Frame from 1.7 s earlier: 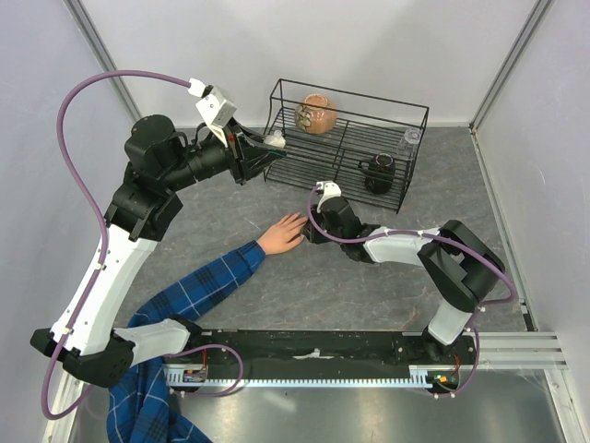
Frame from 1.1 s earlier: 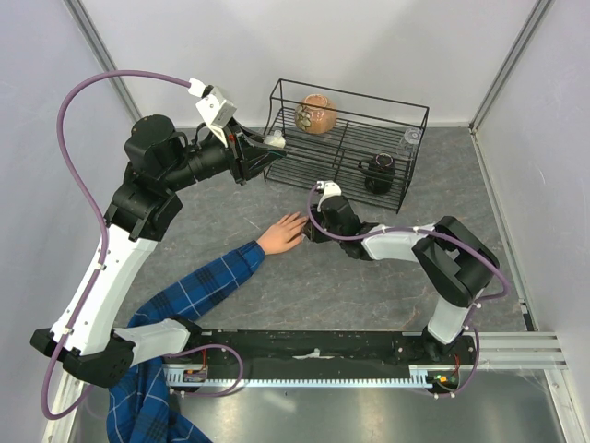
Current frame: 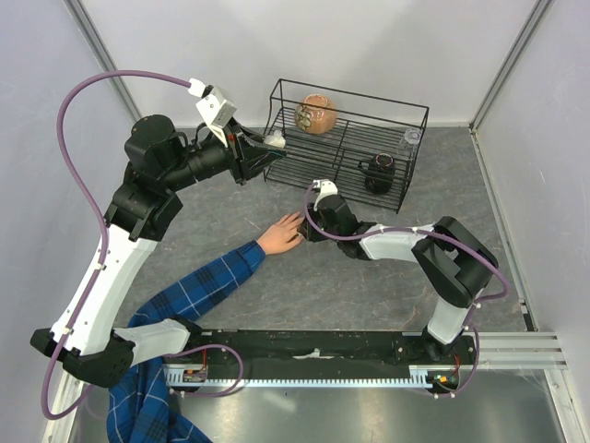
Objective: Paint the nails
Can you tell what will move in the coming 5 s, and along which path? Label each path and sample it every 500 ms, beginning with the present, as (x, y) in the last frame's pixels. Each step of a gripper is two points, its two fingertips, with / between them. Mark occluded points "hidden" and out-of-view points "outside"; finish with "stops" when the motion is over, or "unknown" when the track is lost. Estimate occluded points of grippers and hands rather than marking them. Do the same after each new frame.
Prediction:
nail polish bottle: (275, 139) (275, 139) (275, 139) (275, 139) (275, 139) (275, 139) (275, 139) (274, 140) (279, 149) (295, 173) (299, 182)
white brush cap: (303, 231) (306, 231) (306, 232) (306, 233) (306, 232) (308, 228) (307, 226) (312, 220) (325, 194) (330, 162) (326, 162)
robot's left gripper: (282, 145)/(285, 150) (282, 145)/(285, 150) (282, 145)/(285, 150) (282, 145)/(285, 150) (282, 145)/(285, 150) (282, 145)/(285, 150) (282, 145)/(285, 150) (281, 143)/(285, 148) (285, 155)/(288, 160) (301, 178)/(303, 183) (306, 188)/(307, 194)
robot's right gripper: (301, 228)/(304, 228) (304, 229)/(307, 229) (304, 230)/(307, 230) (304, 231)/(307, 230) (304, 232)/(307, 231) (308, 224)/(311, 224) (305, 223)/(308, 223) (309, 223)/(312, 222) (337, 182)/(340, 182) (331, 158)/(333, 156) (327, 164)/(329, 162)

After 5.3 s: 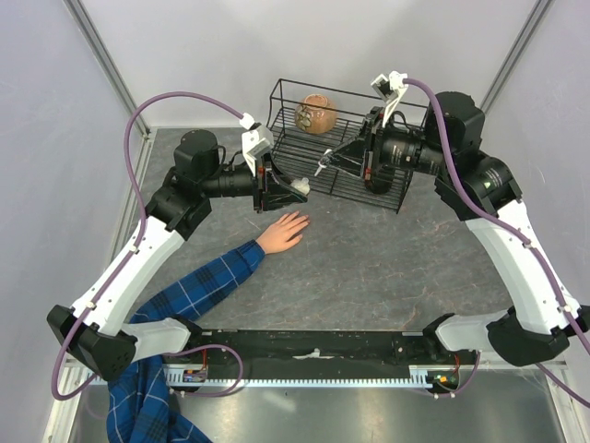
nail polish bottle: (301, 186) (301, 186) (301, 186) (301, 186) (301, 186) (302, 182) (305, 171) (307, 155) hidden hidden (340, 154)
white brush cap: (324, 161) (319, 161) (316, 162) (314, 165) (312, 168) (310, 169) (310, 159) (311, 144) hidden hidden hidden
robot's left gripper: (306, 191)/(307, 197) (306, 192)/(308, 197) (307, 192)/(308, 197) (307, 192)/(308, 197) (306, 192)/(308, 197) (307, 187)/(309, 192) (309, 180)/(311, 184) (317, 144)/(321, 149) (341, 130)/(346, 136) (336, 136)/(341, 141) (339, 144)/(344, 149)
robot's right gripper: (324, 157)/(326, 155) (319, 156)/(321, 154) (316, 160)/(318, 158) (313, 163)/(315, 161) (312, 166)/(314, 164) (309, 171)/(310, 169) (305, 165)/(308, 163) (312, 132)/(316, 132) (342, 126)/(347, 127) (331, 129)/(339, 130) (312, 127)/(333, 131)

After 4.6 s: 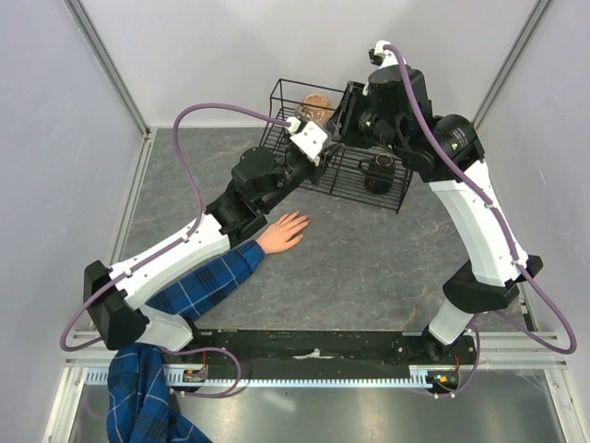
nail polish bottle: hidden (340, 154) (326, 152) (302, 144) (295, 160) (292, 162) (294, 163) (296, 158) (289, 130) hidden (297, 117)
white brush cap: hidden hidden hidden (303, 129) (296, 144) (293, 146) (295, 147) (297, 145) hidden hidden (298, 104)
robot's left gripper: (336, 138)/(342, 143) (345, 149)/(350, 154) (334, 146)/(339, 151) (311, 145)/(314, 150) (305, 163)/(307, 167) (303, 164)/(304, 169) (306, 167)/(307, 172) (307, 165)/(308, 170) (299, 123)/(304, 127) (318, 121)/(323, 125) (301, 119)/(306, 122)
robot's right gripper: (324, 128)/(337, 130) (304, 129)/(331, 133) (302, 133)/(334, 136) (311, 141)/(334, 126) (295, 151)/(296, 134) (297, 153)/(295, 136) (294, 151)/(293, 140) (292, 148)/(292, 146) (288, 110)/(288, 110) (315, 111)/(317, 111) (291, 130)/(333, 121)

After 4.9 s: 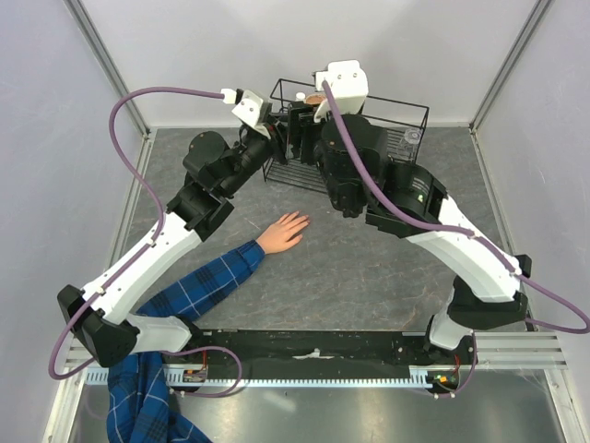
nail polish bottle: (299, 110) (291, 133) (295, 155) (300, 158) (300, 157) (299, 156) (299, 156) (299, 156) (298, 155) (302, 128) hidden
white brush cap: (301, 98) (292, 119) (296, 139) (301, 141) (301, 139) (301, 138) (301, 138) (301, 138) (299, 137) (308, 112) hidden
robot's left gripper: (304, 115)/(310, 119) (298, 133)/(303, 137) (305, 158)/(306, 163) (311, 163)/(310, 167) (311, 161)/(310, 165) (310, 161)/(310, 165) (310, 161)/(309, 165) (309, 161)/(309, 165) (309, 161)/(308, 165) (308, 126)/(313, 130) (314, 136)/(320, 141)
robot's right gripper: (291, 121)/(325, 117) (317, 142)/(351, 124) (314, 134)/(317, 120) (303, 144)/(302, 132) (298, 146)/(298, 136) (295, 151)/(295, 138) (295, 148)/(295, 137) (295, 148)/(296, 136) (295, 144)/(295, 140) (295, 116)/(295, 116) (304, 129)/(327, 126)

